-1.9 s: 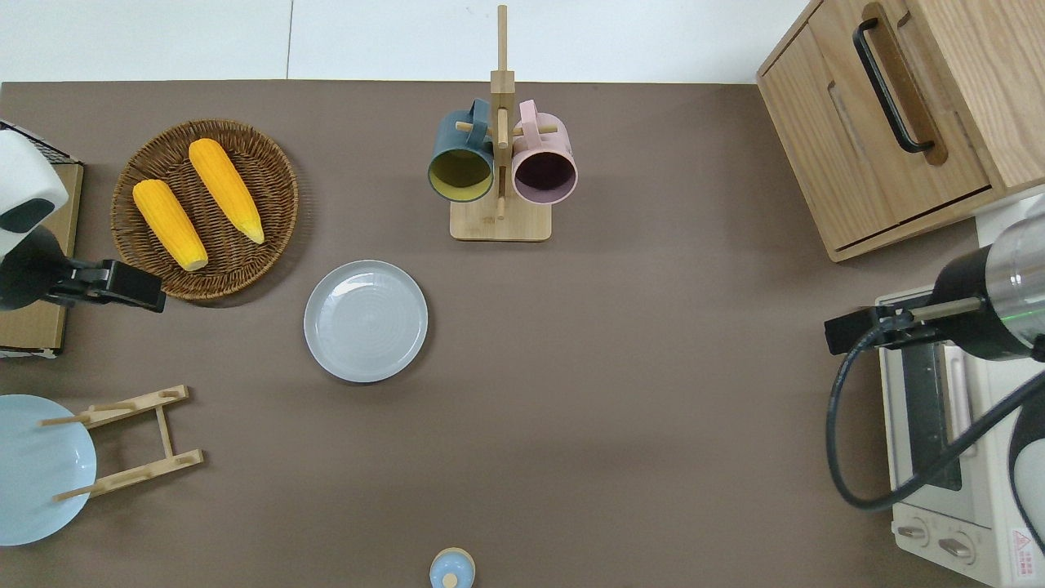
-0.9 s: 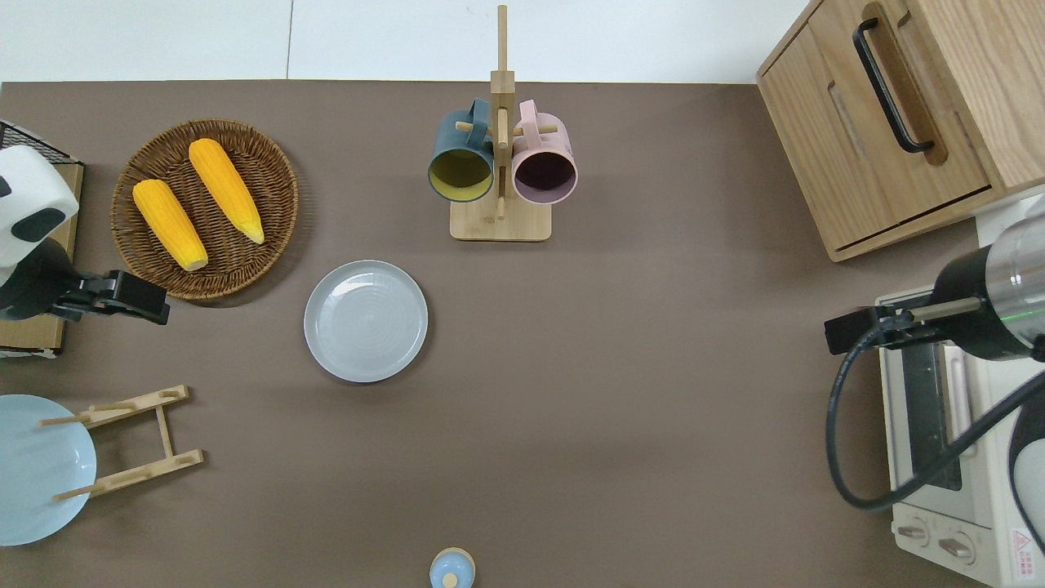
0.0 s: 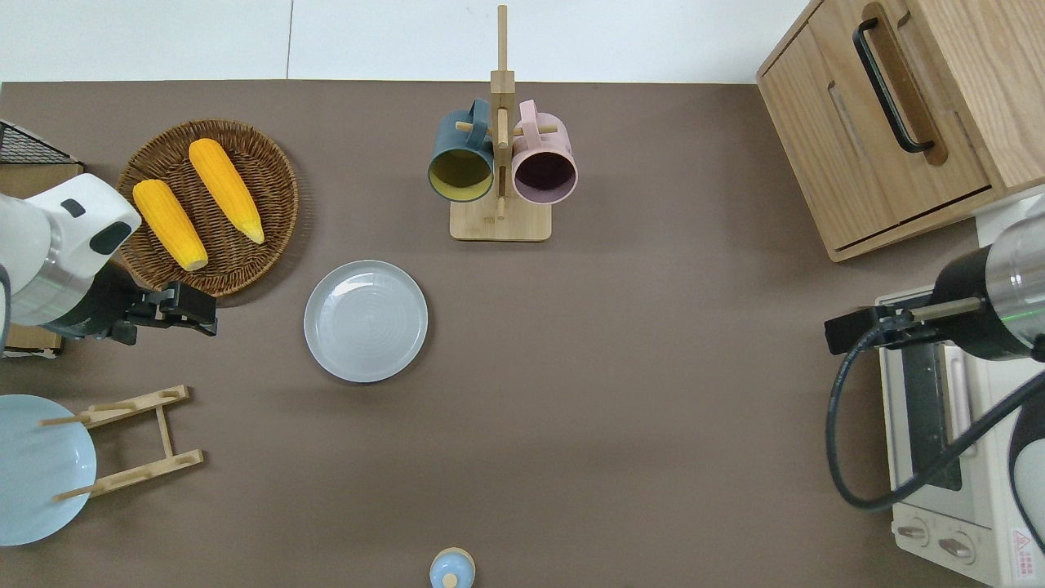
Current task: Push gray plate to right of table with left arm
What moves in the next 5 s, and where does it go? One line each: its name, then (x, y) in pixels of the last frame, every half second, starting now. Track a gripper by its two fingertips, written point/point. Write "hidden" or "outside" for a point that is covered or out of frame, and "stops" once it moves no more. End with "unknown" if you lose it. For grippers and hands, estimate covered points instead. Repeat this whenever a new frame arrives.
gray plate: (366, 320) (366, 320) (366, 320) (366, 320) (366, 320) (368, 320) (371, 319) (375, 319) (385, 321) (423, 332) (460, 342)
robot's left gripper: (213, 328)/(138, 337) (257, 329)/(188, 340) (317, 336)/(253, 349) (326, 343)/(266, 357) (330, 345)/(273, 359) (348, 341)/(294, 357) (357, 341)/(307, 356) (336, 344)/(327, 347) (335, 344)/(329, 346) (355, 347)/(352, 348) (403, 361)/(400, 362)

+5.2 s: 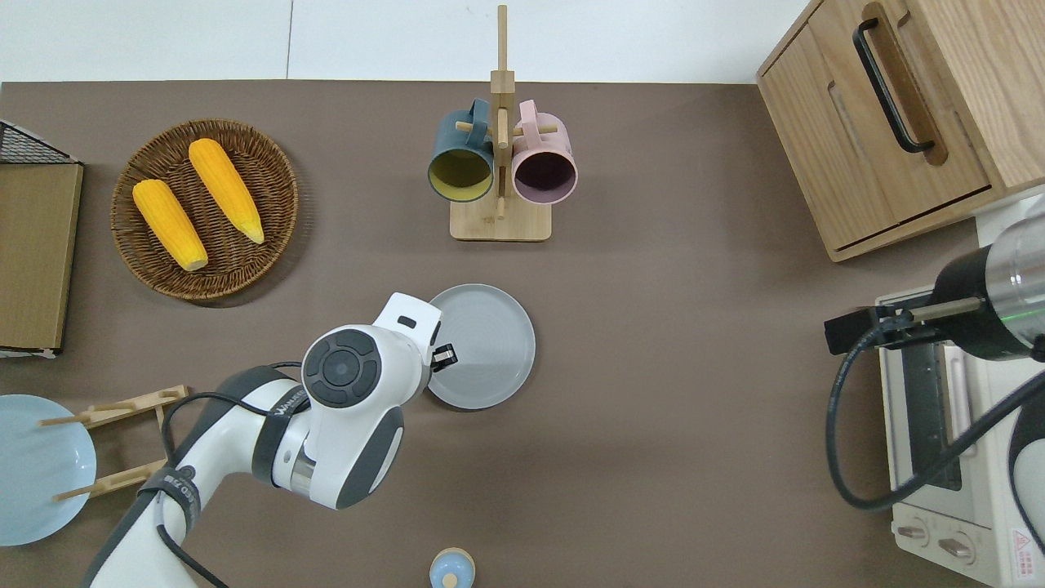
gray plate: (475, 346) (514, 363) (554, 372) (589, 379) (621, 384) (648, 388) (665, 387) stops
robot's left gripper: (425, 370)/(422, 371) (465, 389)/(462, 391) (505, 401)/(502, 402) (541, 410)/(538, 412) (574, 414)/(571, 416) (602, 422)/(599, 424) (619, 420)/(617, 422) (623, 414)/(607, 424) (637, 400)/(589, 430) (623, 386)/(573, 416) (569, 351)/(509, 380)

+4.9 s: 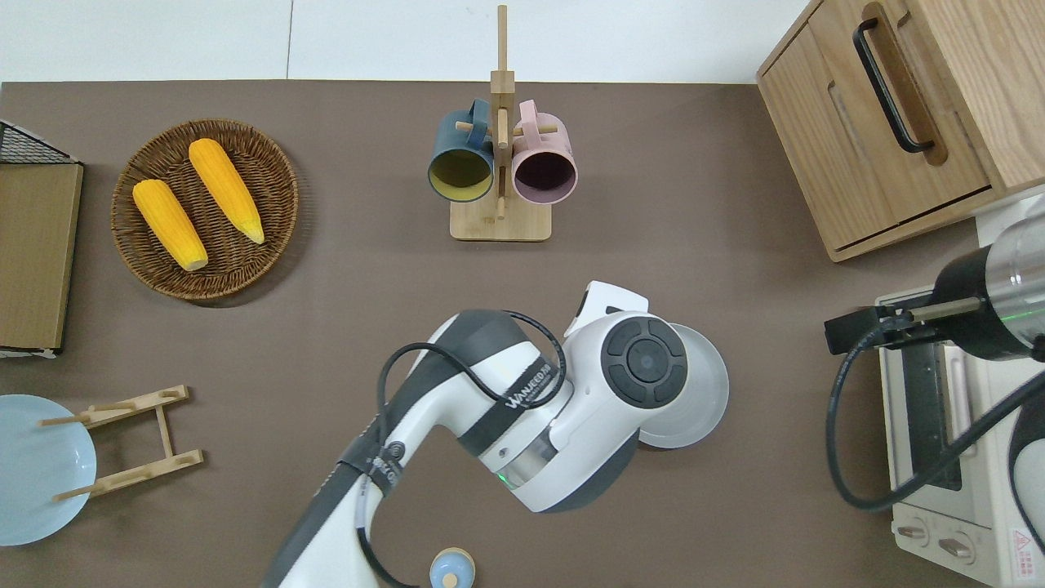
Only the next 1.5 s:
robot's left gripper: (587, 359)/(530, 388) (502, 334)/(433, 359) (386, 324)/(303, 339) (252, 321)/(163, 319)

